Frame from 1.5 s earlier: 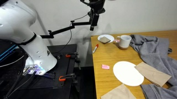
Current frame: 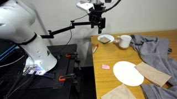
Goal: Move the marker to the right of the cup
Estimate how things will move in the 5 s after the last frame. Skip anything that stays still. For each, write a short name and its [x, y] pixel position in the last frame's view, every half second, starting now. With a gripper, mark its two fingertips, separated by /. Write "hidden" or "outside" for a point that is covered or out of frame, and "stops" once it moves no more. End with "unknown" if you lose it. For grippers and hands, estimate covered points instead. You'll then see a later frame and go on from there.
gray marker with red cap: [95, 48] [95, 48] [95, 48] [95, 48] [95, 48] [95, 48] [95, 48] [95, 48] [96, 48] [100, 47] [104, 46]
gripper: [100, 33]/[93, 28] [101, 35]/[92, 33] [100, 39]/[91, 37] [99, 42]/[90, 40] [99, 45]/[90, 43] [99, 46]/[90, 44] [100, 47]/[91, 45] [99, 48]/[93, 47] [98, 48]/[96, 47] [100, 47]/[99, 47] [106, 46]/[105, 45]

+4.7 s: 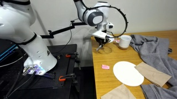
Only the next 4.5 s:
gray marker with red cap: [101, 46] [106, 45] [112, 47] [118, 48] [124, 50] [128, 54] [129, 56] [126, 53] stops
gripper: [102, 47]/[101, 46] [108, 46]/[107, 45] [114, 47]/[112, 46] [122, 48]/[120, 47] [127, 51]/[126, 50] [131, 55]/[130, 54] [132, 58]/[131, 56] [134, 58]/[131, 51] [133, 52]/[130, 44] [129, 46]/[127, 38]

